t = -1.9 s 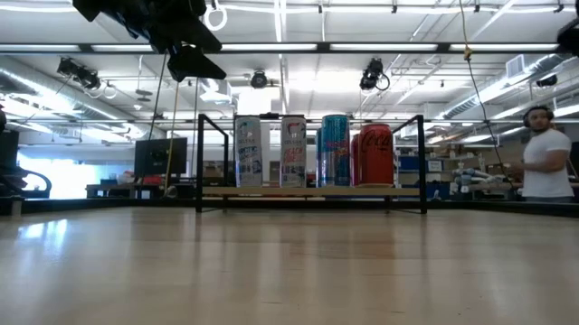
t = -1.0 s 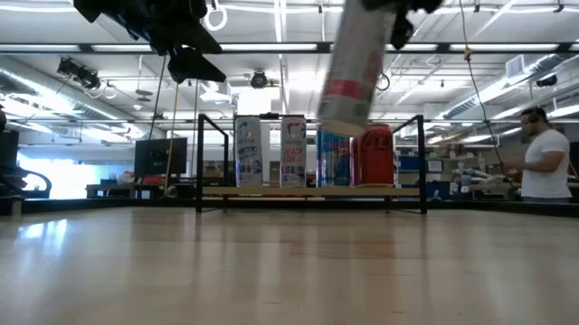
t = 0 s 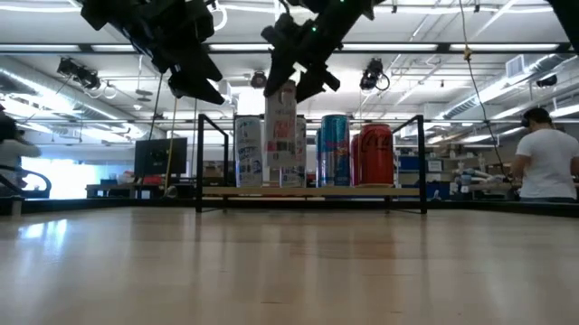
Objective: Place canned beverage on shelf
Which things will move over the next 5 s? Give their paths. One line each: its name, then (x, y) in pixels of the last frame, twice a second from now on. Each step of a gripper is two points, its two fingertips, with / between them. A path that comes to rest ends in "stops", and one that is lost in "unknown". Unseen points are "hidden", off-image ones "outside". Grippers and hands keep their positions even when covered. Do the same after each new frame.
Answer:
white Celsius Peach Vibe can: (280, 124) (287, 128) (290, 131) (293, 136) (291, 142) stops
robot's right gripper: (267, 93)/(286, 104) (275, 102)/(297, 110) (275, 103)/(297, 112) (279, 107)/(300, 115) (278, 115)/(299, 123) (276, 115)/(299, 125) (276, 115)/(299, 125) (275, 115)/(299, 126) (277, 116)/(301, 127) (274, 112)/(299, 125) (269, 108)/(294, 123)

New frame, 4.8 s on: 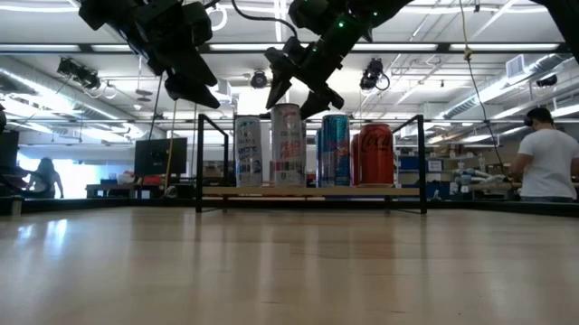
robot's left gripper: (217, 106)/(214, 85) (217, 106)/(213, 86) (217, 106)/(213, 86) (217, 106)/(213, 86) (216, 106)/(213, 84) (214, 60)/(203, 17) (183, 7)/outside (151, 21)/outside (64, 40)/outside outside outside
robot's right gripper: (269, 107)/(294, 122) (273, 109)/(298, 124) (282, 108)/(307, 121) (279, 88)/(303, 104) (285, 20)/(296, 52) (328, 3)/(336, 35) (346, 0)/(354, 31) outside/(358, 31) outside/(359, 26) stops

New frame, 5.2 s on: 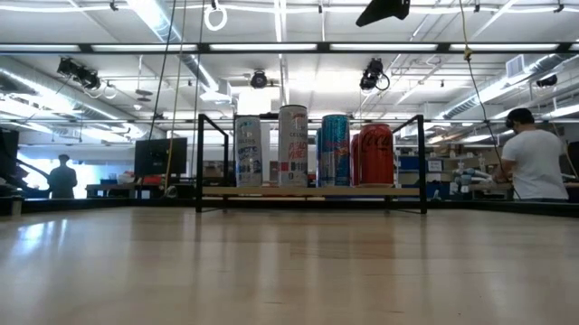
robot's right gripper: outside/(359, 26) outside/(359, 26) outside/(359, 26) (355, 25)/(358, 53) (348, 20)/(352, 49) (349, 19)/(352, 49) (348, 16)/(351, 47) (348, 16)/(351, 47) (349, 13)/(351, 46) stops

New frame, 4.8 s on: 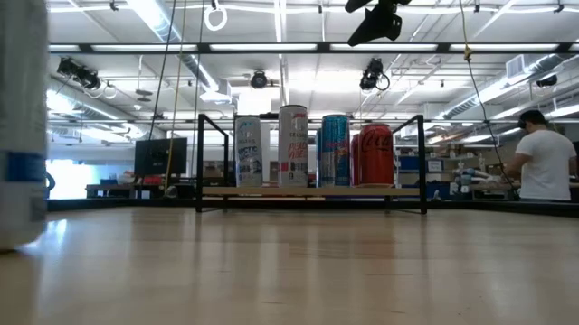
white Celsius Arctic Vibe can: (9, 108) (15, 109) (22, 110) (22, 110) (22, 110) (22, 110) (20, 110) (34, 106) (99, 86) (215, 75) (235, 100)
robot's left gripper: outside outside outside outside outside (28, 5)/outside (17, 28)/outside (33, 32)/outside (113, 30)/outside (212, 39)/(238, 19) (233, 67)/(259, 56)
robot's right gripper: (349, 11)/(351, 45) (349, 11)/(351, 45) (350, 8)/(351, 43) (350, 2)/(349, 40) (350, 2)/(350, 40) outside/(350, 39) outside/(350, 39) outside/(350, 39) outside/(350, 39) outside/(358, 37) (364, 5)/(364, 42)

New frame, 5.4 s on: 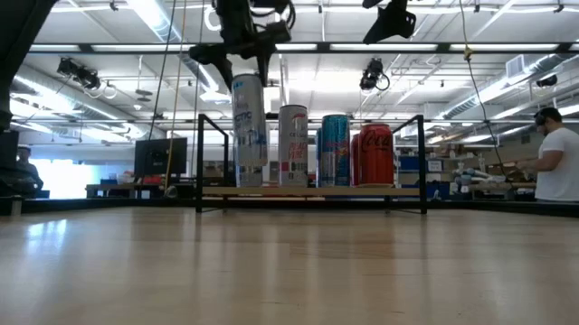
white Celsius Arctic Vibe can: (250, 120) (244, 130) (242, 142) (250, 144) (245, 144) stops
robot's left gripper: (235, 91)/(262, 84) (229, 102)/(255, 97) (229, 113)/(256, 111) (236, 117)/(262, 113) (232, 117)/(258, 114) (232, 117)/(260, 113) (231, 117)/(260, 113) (232, 115)/(261, 110) (230, 114)/(259, 108) (227, 101)/(255, 95) (217, 55)/(239, 39)
robot's right gripper: (366, 7)/(367, 43) (371, 10)/(371, 46) (372, 11)/(371, 46) (372, 11)/(372, 46) (372, 11)/(372, 46) (372, 11)/(372, 46) (376, 13)/(375, 48) (375, 13)/(375, 48) (375, 13)/(375, 48) (375, 13)/(374, 48) outside/(375, 5)

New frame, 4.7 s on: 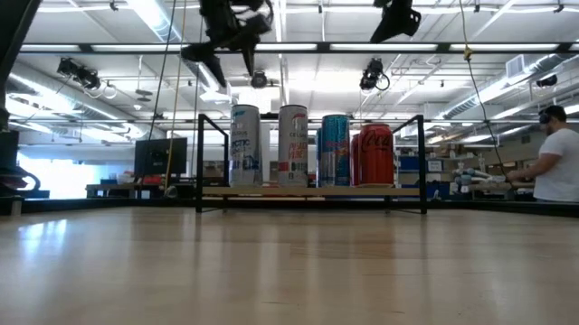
robot's left gripper: (225, 89)/(252, 79) (200, 24)/(220, 5) outside (128, 21)/outside (146, 101)/(132, 81) (112, 126)/(58, 105) (83, 132)/(2, 110) (82, 134)/(4, 109) (85, 151)/(29, 119) (88, 148)/(28, 122) (103, 139)/(53, 111)
robot's right gripper: (377, 8)/(374, 44) outside outside outside outside/(461, 3) outside/(483, 8) outside/(497, 20) outside/(500, 53) outside/(500, 53) outside/(499, 53) outside/(483, 37)

